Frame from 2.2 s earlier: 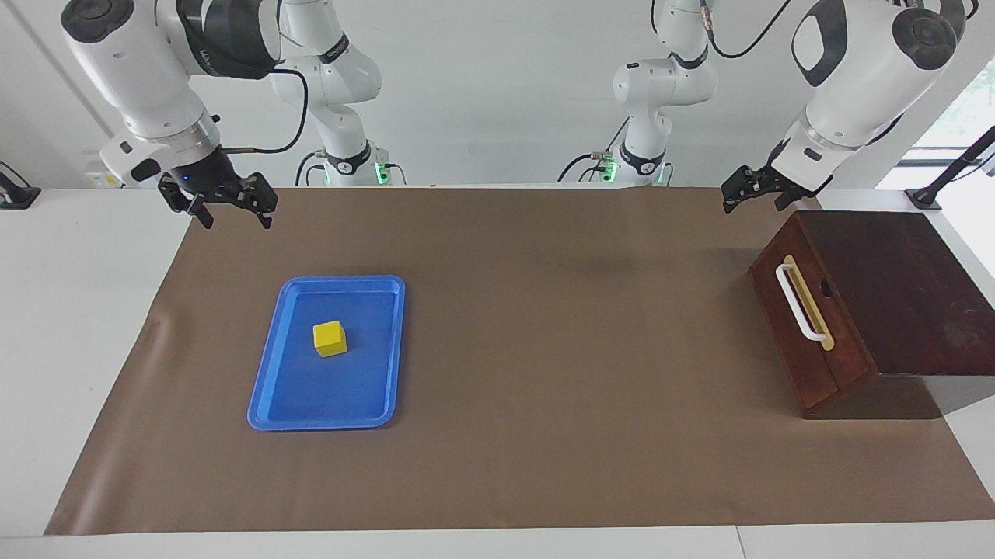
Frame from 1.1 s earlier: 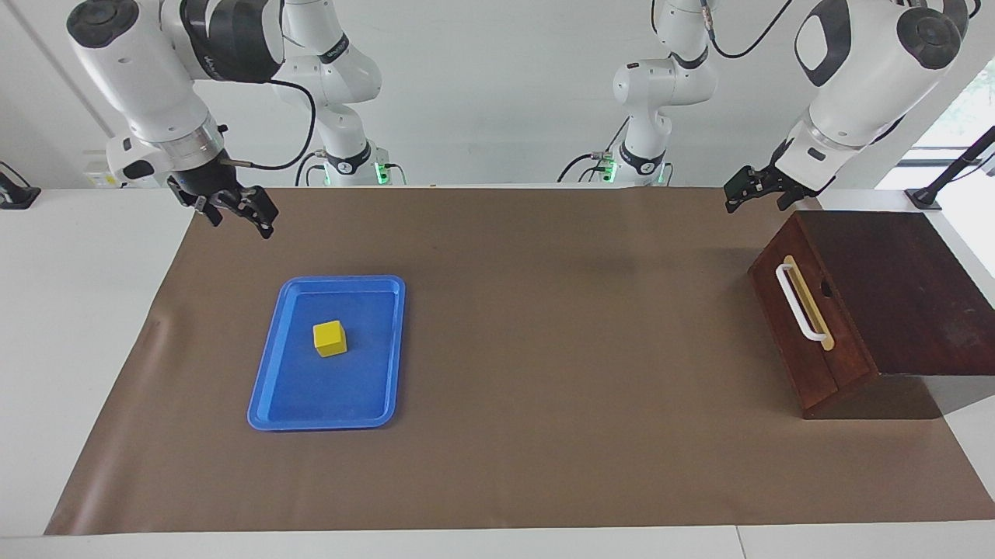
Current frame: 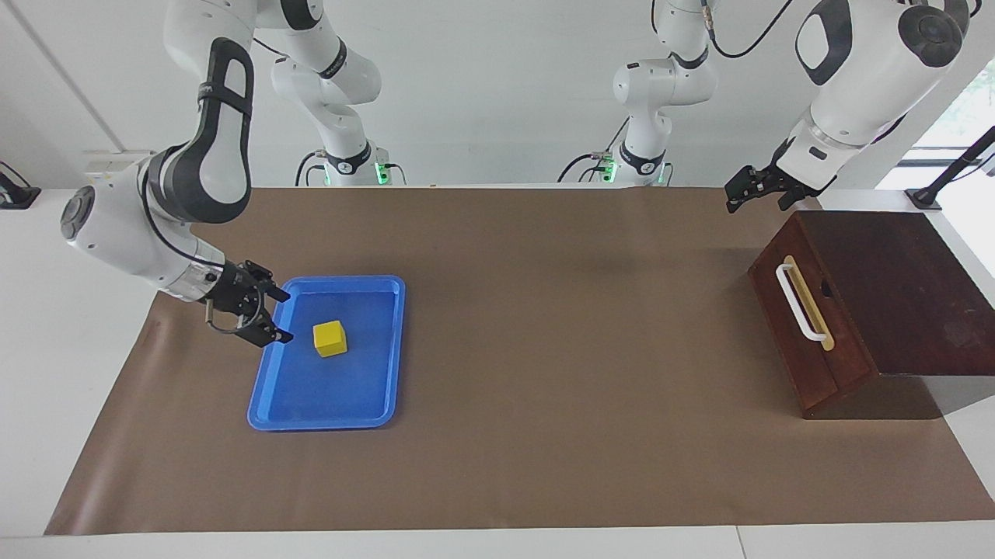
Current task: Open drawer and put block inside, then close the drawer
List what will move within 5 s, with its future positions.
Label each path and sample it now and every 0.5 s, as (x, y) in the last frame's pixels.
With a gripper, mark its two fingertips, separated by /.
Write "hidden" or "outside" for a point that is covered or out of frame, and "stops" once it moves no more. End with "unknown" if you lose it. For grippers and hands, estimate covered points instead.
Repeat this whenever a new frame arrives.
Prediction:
yellow block: (330, 339) (330, 339) (330, 339) (330, 339) (330, 339) (330, 337) (359, 337) (392, 338) (431, 336) (479, 328) (513, 315)
wooden drawer with white handle: (858, 306) (858, 306) (858, 306) (858, 306) (858, 306) (858, 306) (836, 306) (812, 306) (794, 306) stops
robot's left gripper: (733, 209)/(781, 206) (752, 225)/(803, 219) (758, 282)/(811, 270) (756, 312)/(806, 299) (763, 319)/(813, 306) (756, 322)/(805, 311) (733, 328)/(780, 314) (701, 328)/(746, 312) (688, 328)/(732, 311) (685, 319)/(728, 298) (682, 322)/(689, 283)
robot's right gripper: (286, 301)/(289, 338) (303, 316)/(304, 354) (306, 323)/(309, 360) (320, 328)/(323, 364) (321, 330)/(324, 362) (326, 336)/(328, 356) (325, 335)/(328, 355) (361, 340)/(361, 364) (424, 333)/(424, 358) (471, 325)/(471, 349) (508, 311)/(511, 334)

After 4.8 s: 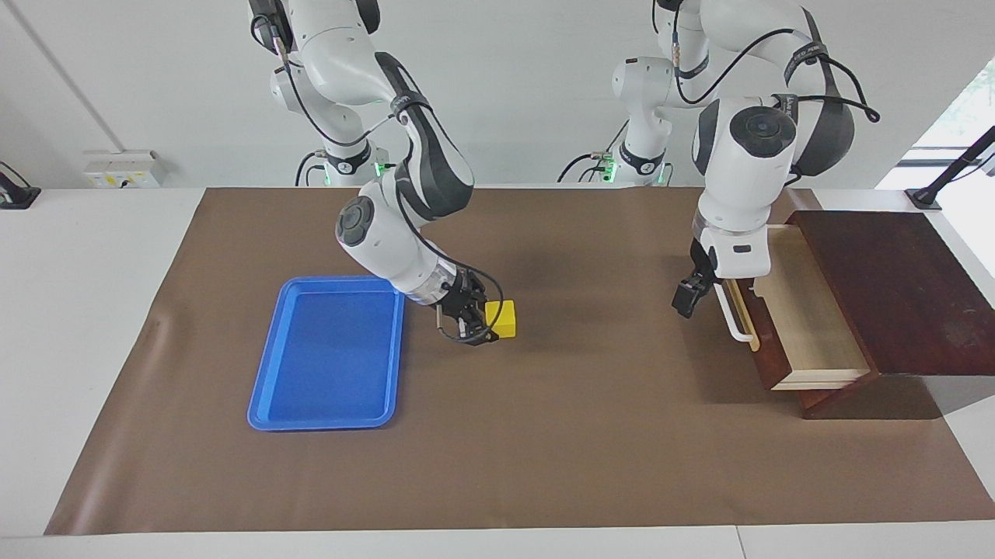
yellow block: (501, 318) (531, 310) (533, 309) (532, 311) (530, 311) (530, 311) (533, 313) (620, 294) (769, 265) (797, 285) (794, 297)
robot's left gripper: (686, 314)/(714, 283) (645, 323)/(636, 281) (555, 326)/(542, 285) (553, 332)/(537, 292) (540, 327)/(527, 287) (541, 323)/(533, 299) (545, 323)/(537, 300) (632, 306)/(622, 281) (787, 276)/(776, 250) (809, 300)/(803, 276) (803, 312)/(797, 288)
robot's right gripper: (493, 315)/(494, 338) (523, 306)/(526, 329) (524, 306)/(528, 329) (523, 307)/(526, 330) (521, 308)/(525, 331) (521, 307)/(524, 330) (513, 303)/(518, 340) (439, 309)/(442, 351) (314, 276)/(333, 310) (234, 239)/(273, 258) (215, 211)/(267, 218)

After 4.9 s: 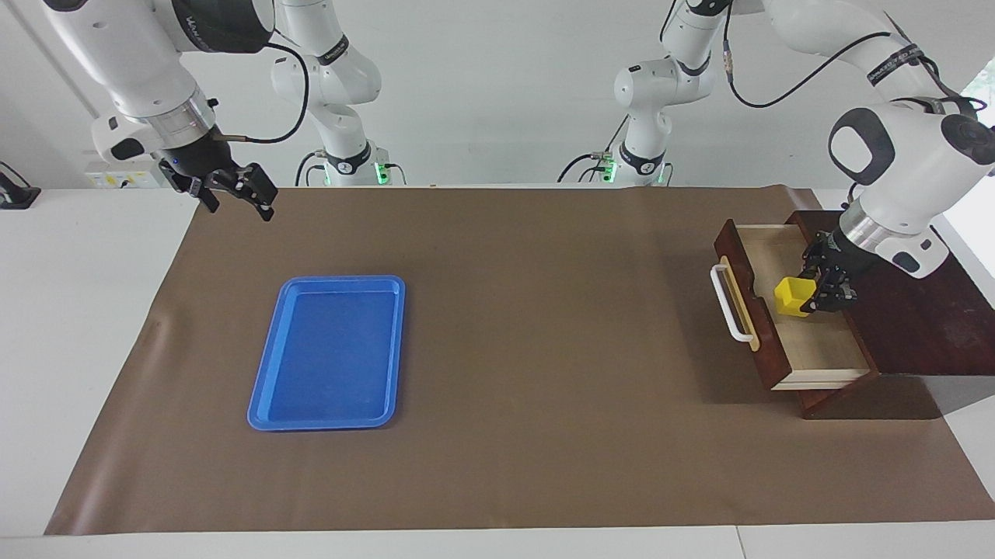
wooden drawer with white handle: (791, 306) (791, 306) (791, 306) (791, 306) (794, 306) (825, 306) (853, 306) stops
robot's left gripper: (807, 310)/(800, 287) (795, 311)/(788, 288) (810, 307)/(798, 268) (754, 312)/(742, 271) (757, 319)/(743, 279) (796, 319)/(779, 280) (832, 317)/(811, 278) (832, 307)/(815, 268) (794, 257)/(808, 222) (753, 243)/(792, 226) (740, 228)/(785, 221)

